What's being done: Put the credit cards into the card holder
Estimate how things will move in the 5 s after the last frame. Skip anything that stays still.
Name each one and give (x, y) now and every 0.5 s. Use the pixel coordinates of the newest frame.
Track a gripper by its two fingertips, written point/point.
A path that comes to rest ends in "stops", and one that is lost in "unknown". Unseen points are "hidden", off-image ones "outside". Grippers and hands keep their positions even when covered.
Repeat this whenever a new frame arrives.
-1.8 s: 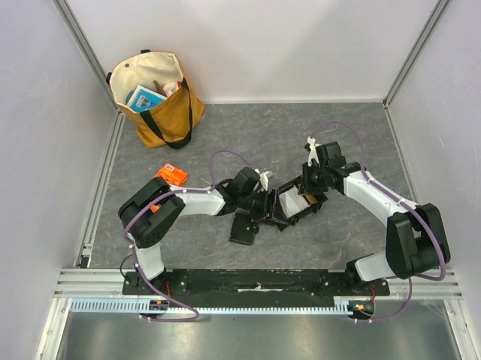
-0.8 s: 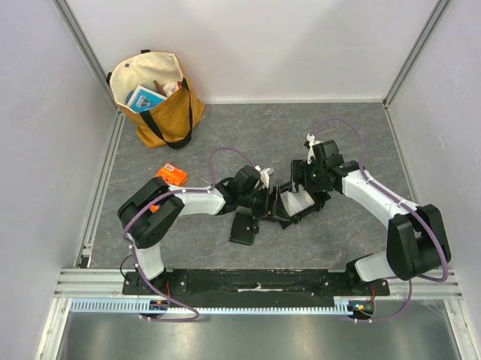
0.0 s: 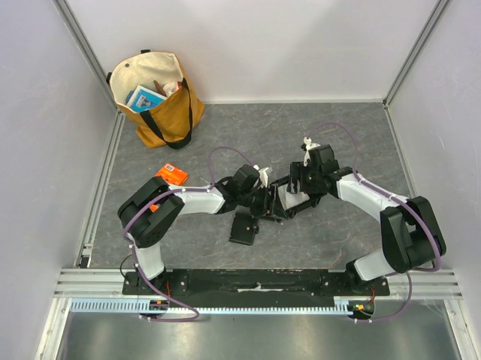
black box of cards: (296, 196) (293, 193) (292, 193) (291, 194) (290, 196) (290, 195) (288, 193) (287, 194) (286, 194) (283, 193) (281, 192)
robot's left gripper: (276, 219)/(287, 218) (274, 221)/(285, 220) (274, 221)/(285, 220) (272, 219)/(283, 218) (260, 201)/(274, 200) (265, 209)/(277, 207) (265, 211)/(276, 209) (266, 210)/(276, 208) (245, 194)/(258, 192) (222, 199)/(236, 195) (226, 200)/(239, 195)
robot's right gripper: (287, 190)/(304, 189) (295, 187)/(297, 187) (297, 187)/(297, 187) (295, 188)/(302, 188) (287, 191)/(304, 189) (284, 189)/(299, 187) (292, 186)/(293, 186) (284, 191)/(292, 190) (272, 192)/(292, 185) (262, 201)/(283, 190) (268, 200)/(288, 188)

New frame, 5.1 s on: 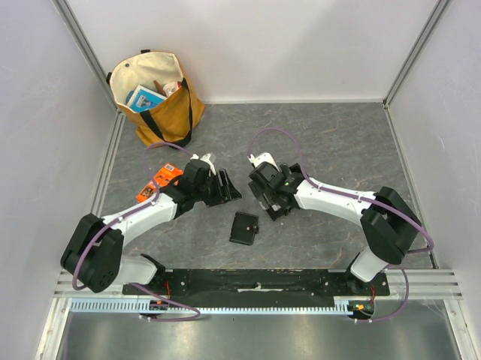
black box of cards: (281, 192) (289, 188) (297, 184) (301, 183) (304, 182) (304, 181) (305, 181) (300, 191) (294, 202) stops
robot's left gripper: (228, 200)/(240, 196) (234, 202)/(246, 199) (238, 201)/(250, 198) (263, 197)/(274, 192) (278, 193)/(283, 189) (283, 189)/(286, 184) (287, 187)/(288, 185) (282, 193)/(284, 190) (270, 208)/(271, 205) stops
robot's right gripper: (268, 199)/(289, 188) (271, 196)/(290, 186) (285, 189)/(304, 182) (289, 188)/(308, 182) (290, 186)/(309, 182) (290, 186)/(309, 182) (291, 186)/(310, 182) (294, 185)/(313, 181) (287, 184)/(308, 180) (283, 196)/(304, 192) (282, 194)/(302, 191)

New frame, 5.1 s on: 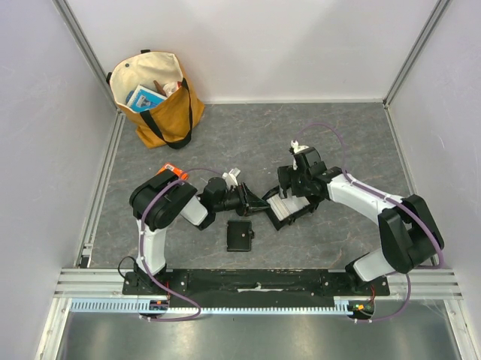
robot's right gripper: (281, 194)/(303, 191) (278, 193)/(298, 189) (284, 188)/(296, 186) (287, 188)/(296, 187) (292, 192)/(297, 191) (297, 196)/(300, 196) (301, 198)/(301, 198) (300, 199)/(302, 199) stops

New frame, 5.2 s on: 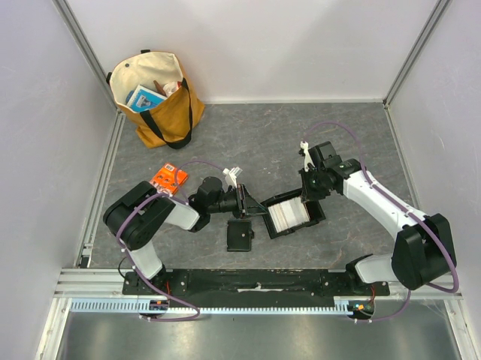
black box of cards: (293, 212) (293, 212) (293, 212) (293, 212) (294, 212) (294, 210) (293, 203) (293, 197) (295, 191) stops
gold credit card: hidden (307, 208) (306, 207) (310, 205) (310, 207) (310, 208) hidden hidden hidden (242, 225) (249, 229)
robot's left gripper: (266, 212)/(268, 211) (266, 212)/(268, 211) (266, 212)/(268, 212) (266, 212)/(268, 212) (267, 212)/(268, 211) (267, 211)/(268, 210) (269, 209)/(271, 208) (258, 206)/(266, 201) (222, 212)/(236, 205) (213, 230)/(213, 230) (217, 235)/(217, 235)
robot's right gripper: (302, 201)/(302, 201) (302, 199)/(302, 199) (304, 198)/(304, 198) (310, 198)/(310, 198) (308, 203)/(309, 203) (309, 206)/(309, 206) (311, 182)/(311, 182) (302, 186)/(302, 186) (278, 195)/(278, 195) (241, 223)/(241, 223) (250, 229)/(250, 229)

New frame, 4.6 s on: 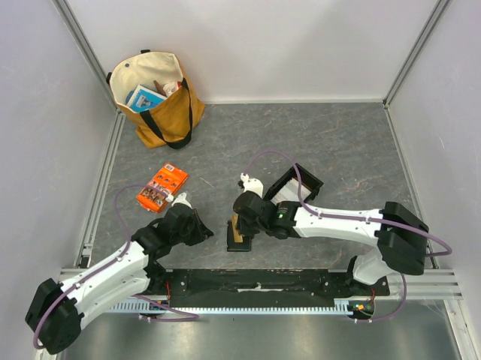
gold credit card: (238, 228) (253, 229) (262, 227) (263, 228) (259, 231) (250, 235) (240, 240) (235, 241) (236, 239) (237, 237) (251, 226)
robot's left gripper: (212, 233)/(212, 233) (219, 234)/(219, 234) (231, 226)/(231, 226) (235, 234)/(235, 234) (236, 234)/(236, 234) (232, 231)/(232, 231) (219, 236)/(219, 236) (205, 233)/(215, 230) (207, 242)/(218, 238) (215, 238)/(215, 238) (215, 237)/(215, 237)
robot's right gripper: (237, 226)/(237, 226) (254, 226)/(254, 226) (261, 224)/(261, 224) (265, 230)/(265, 230) (261, 228)/(261, 228) (247, 225)/(247, 225) (235, 240)/(235, 240) (235, 239)/(235, 239) (235, 239)/(235, 239) (236, 237)/(236, 237) (252, 218)/(252, 218)

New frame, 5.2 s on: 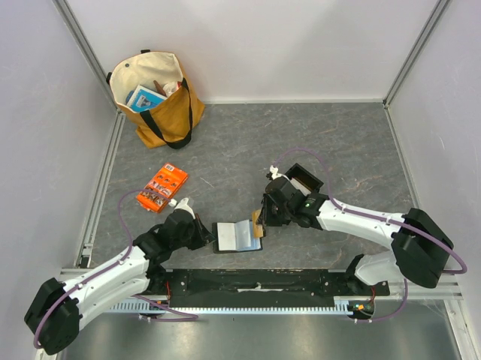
gold credit card: (258, 224) (260, 228) (260, 229) (256, 229) (234, 234) (238, 235) (246, 236) (246, 236) (245, 236) (244, 236) (238, 236)
robot's right gripper: (258, 222)/(258, 222) (261, 226)/(261, 226) (260, 227)/(260, 227) (253, 228)/(253, 228) (233, 231)/(233, 231) (238, 226)/(238, 226) (247, 235)/(247, 235) (245, 233)/(245, 233) (245, 234)/(245, 234) (243, 234)/(243, 234) (237, 236)/(237, 236)

